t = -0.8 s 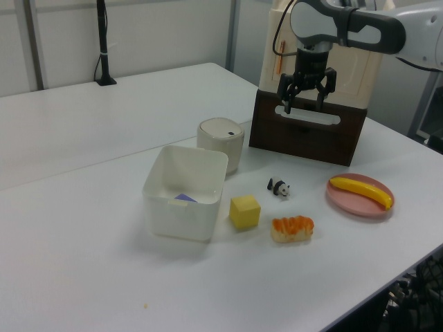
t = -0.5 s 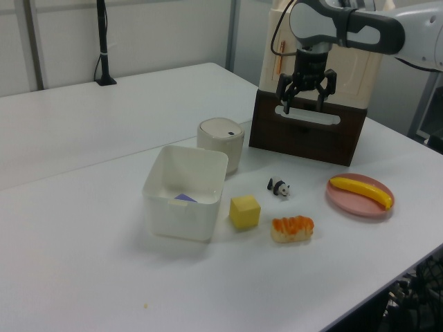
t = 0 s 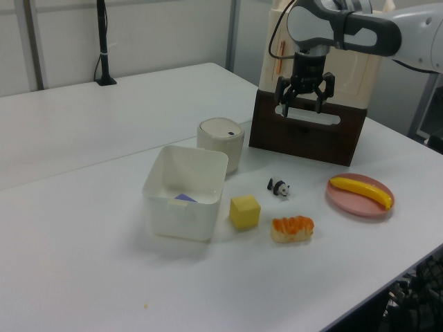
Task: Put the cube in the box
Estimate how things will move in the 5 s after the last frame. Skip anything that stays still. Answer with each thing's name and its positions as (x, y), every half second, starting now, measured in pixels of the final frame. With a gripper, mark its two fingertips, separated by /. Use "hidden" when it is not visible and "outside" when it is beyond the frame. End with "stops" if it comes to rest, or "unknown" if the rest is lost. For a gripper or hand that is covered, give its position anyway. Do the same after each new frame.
yellow cube: (245, 212) (245, 212) (245, 212) (245, 212) (245, 212) (245, 212) (243, 212) (253, 198) (250, 169) (219, 157) (200, 190)
gripper: (317, 112)/(286, 115) (309, 119)/(279, 123) (289, 143)/(261, 149) (271, 173)/(244, 176) (267, 190)/(243, 194) (260, 203)/(235, 206) (252, 207)/(228, 212) (254, 208)/(238, 211) (262, 169)/(248, 169) (227, 148)/(207, 145) (216, 159)/(188, 155)

